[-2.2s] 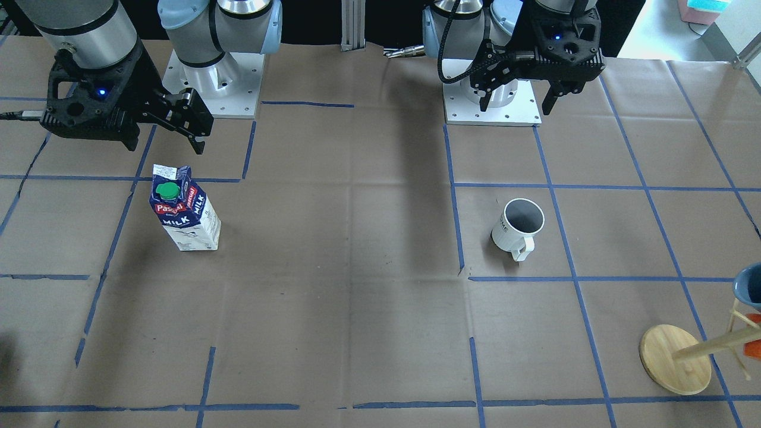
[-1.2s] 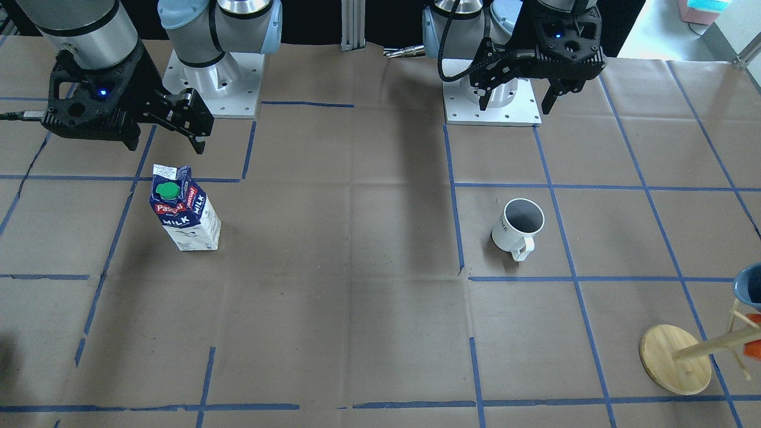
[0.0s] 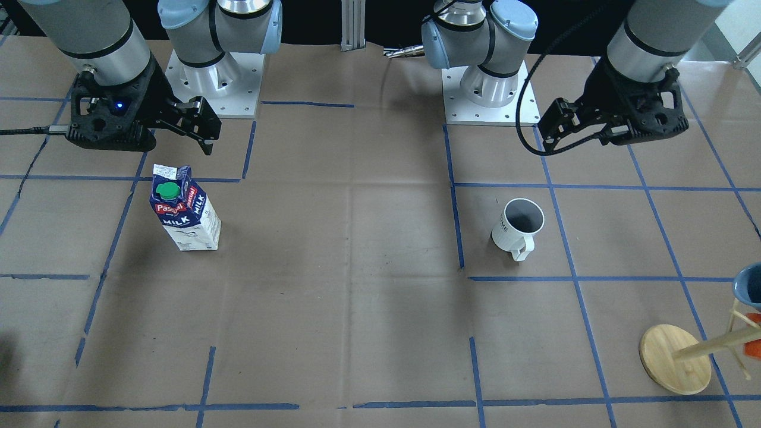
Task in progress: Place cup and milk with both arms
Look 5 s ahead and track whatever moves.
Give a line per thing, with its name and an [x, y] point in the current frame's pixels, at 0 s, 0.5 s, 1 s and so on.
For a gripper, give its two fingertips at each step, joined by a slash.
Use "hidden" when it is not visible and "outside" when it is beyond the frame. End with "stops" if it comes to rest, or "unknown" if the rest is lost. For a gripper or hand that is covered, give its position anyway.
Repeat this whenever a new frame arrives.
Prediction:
white mug: [518, 228] [518, 228] [518, 228] [518, 228] [518, 228] [518, 228] [520, 237] [456, 285] [387, 337] [381, 345] [378, 351]
robot's left gripper: [598, 143]/[546, 150] [592, 185]/[547, 190] [572, 201]/[531, 206] [566, 210]/[526, 214] [553, 216]/[518, 220] [537, 220]/[524, 222] [537, 243]/[535, 243] [479, 298]/[477, 298] [413, 335]/[411, 335] [400, 341]/[396, 341] [411, 339]/[386, 338]

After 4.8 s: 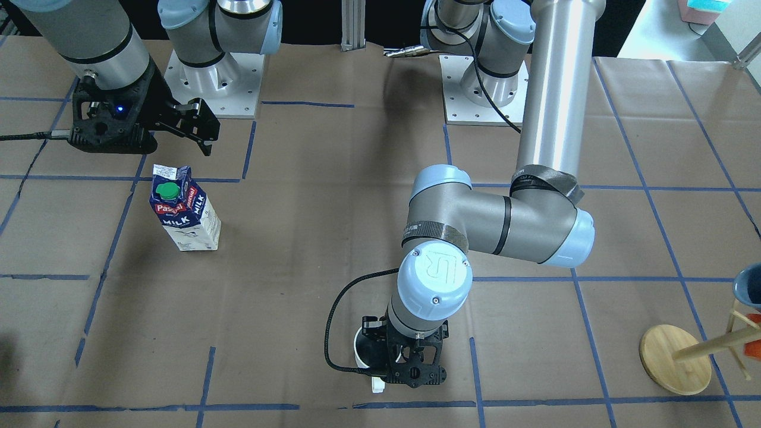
blue and white milk carton: [185, 212] [185, 212] [185, 212] [185, 212] [182, 213] [175, 215] [167, 217] [193, 251] [233, 278] [276, 302] [319, 326]
robot's left gripper: [405, 341]/[391, 341] [430, 321]/[379, 319] [496, 237]/[436, 232] [539, 115]/[472, 110] [542, 67]/[476, 61] [539, 64]/[475, 57] [537, 61]/[473, 54] stops
robot's right gripper: [206, 151]/[147, 149] [178, 155]/[118, 155] [174, 167]/[118, 168] [194, 181]/[143, 183] [204, 195]/[155, 196] [190, 200]/[155, 200] [171, 200]/[139, 200] [185, 228]/[151, 228] [279, 304]/[244, 303] [335, 327]/[303, 327] [340, 328]/[306, 328]

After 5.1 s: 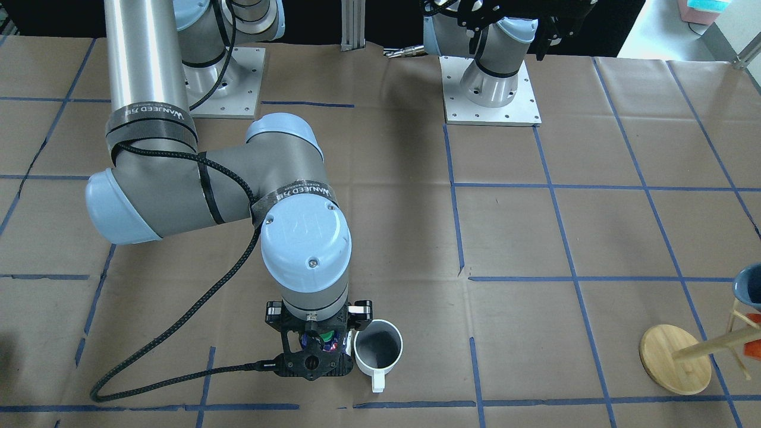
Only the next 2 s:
robot's right gripper: [339, 330]/[305, 330] [339, 332]/[281, 331] [306, 262]/[244, 262] [232, 177]/[171, 176] [211, 155]/[151, 152]

